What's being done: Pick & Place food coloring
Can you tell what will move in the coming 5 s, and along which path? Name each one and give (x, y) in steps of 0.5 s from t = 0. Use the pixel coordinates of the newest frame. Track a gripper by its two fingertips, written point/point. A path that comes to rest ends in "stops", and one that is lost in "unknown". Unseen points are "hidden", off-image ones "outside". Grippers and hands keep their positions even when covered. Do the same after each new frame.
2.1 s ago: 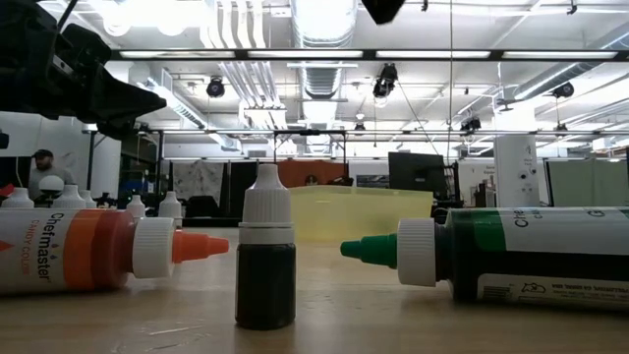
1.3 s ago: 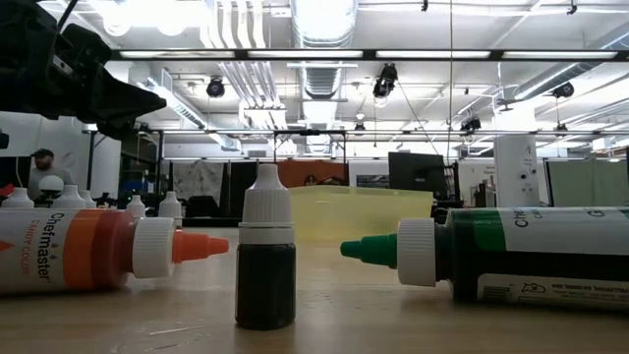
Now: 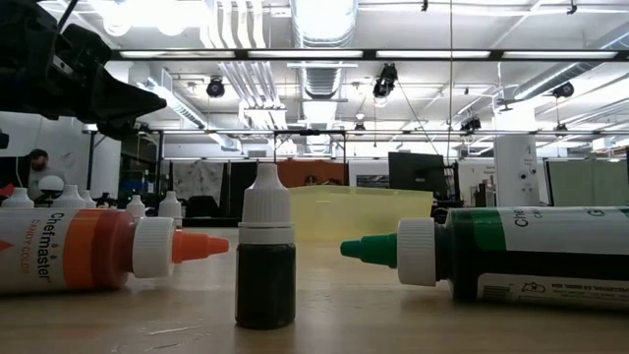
small dark dropper bottle with white cap: (265, 248) (265, 248) (265, 248) (265, 248) (265, 248) (265, 248) (265, 248) (265, 248) (265, 248) (263, 247) (254, 206)
robot's right gripper: outside outside outside outside (309, 74)/(291, 86) (300, 92)/(264, 113) (298, 161)/(257, 173) (286, 179)/(245, 189) (274, 201)/(238, 206) (274, 210)/(245, 213) (256, 208)/(248, 209)

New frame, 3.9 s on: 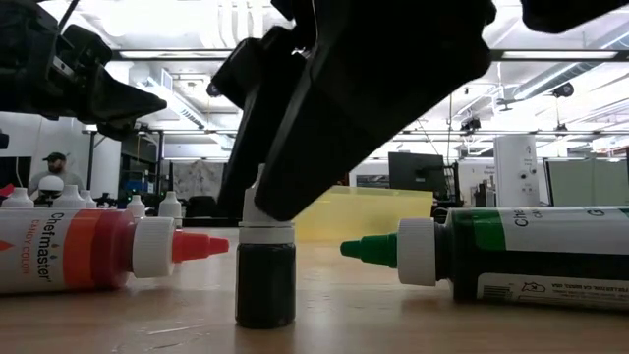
small dark dropper bottle with white cap: (265, 248) (263, 247) (261, 246) (224, 49) (244, 10) (259, 49) (276, 87) (295, 96) (314, 105) (327, 124) (330, 159)
robot's right gripper: (277, 201)/(240, 206) (277, 209)/(244, 214) (257, 211)/(249, 212) (224, 24)/(218, 34) outside (255, 38)/(255, 44) (268, 67)/(269, 71) (303, 76)/(303, 79) (310, 87)/(310, 90) (323, 116)/(324, 117) (328, 160)/(329, 160)

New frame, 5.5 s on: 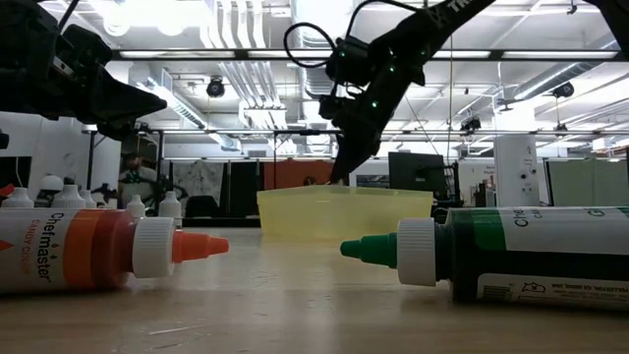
robot's right gripper: (332, 180)/(332, 180) (333, 199)/(334, 198) (332, 207)/(333, 207) (332, 209)/(333, 209) (331, 209)/(333, 209) (331, 210)/(333, 209) (330, 208)/(333, 208) (331, 180)/(335, 180) (338, 97)/(342, 102) (363, 76)/(367, 84) (410, 77)/(416, 96)

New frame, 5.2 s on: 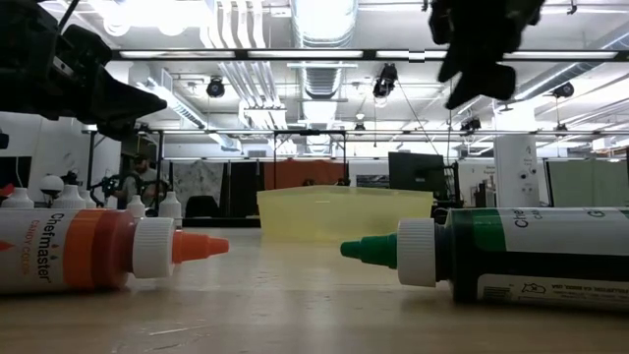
yellow food coloring bottle: hidden hidden hidden hidden hidden hidden hidden hidden hidden (579, 156) (495, 139)
robot's right gripper: (439, 82)/(446, 106) (522, 106)/(531, 130) (584, 109)/(604, 132) outside outside outside outside outside outside (528, 157)/(540, 164) (454, 131)/(463, 136)

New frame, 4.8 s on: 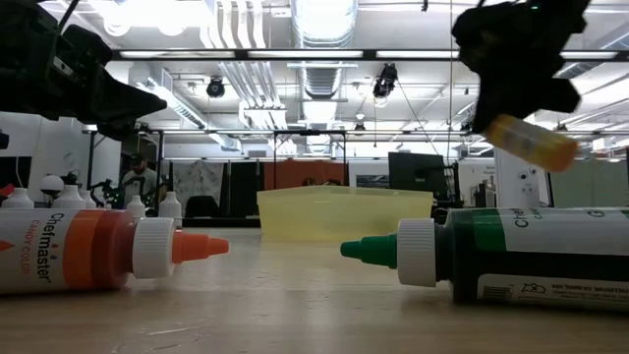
yellow food coloring bottle: (524, 140) (452, 139) (428, 132) (393, 123) (363, 136) (354, 151) (361, 168) (366, 173) hidden hidden hidden
robot's right gripper: (479, 136)/(488, 142) (422, 128)/(429, 132) (405, 119)/(412, 121) (377, 110)/(384, 111) (348, 120)/(355, 121) (342, 135)/(350, 136) (354, 151)/(361, 153) (357, 153)/(365, 154) (353, 165)/(361, 166) (349, 177)/(357, 178) (348, 181)/(356, 182)

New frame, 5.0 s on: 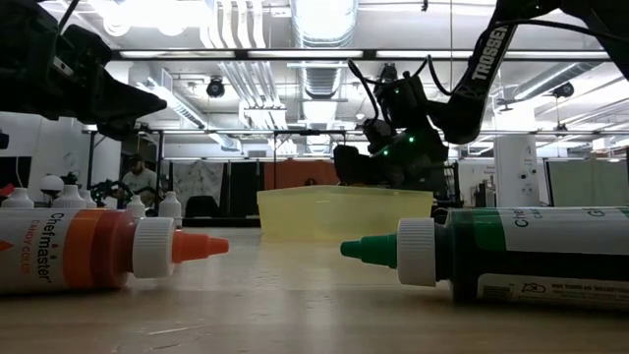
robot's right gripper: (348, 181)/(356, 182) (349, 181)/(357, 182) (347, 181)/(359, 182) (346, 172)/(356, 172) (350, 150)/(361, 151) (372, 105)/(381, 108) (385, 94)/(393, 99) (394, 61)/(390, 75) outside/(434, 20) outside outside

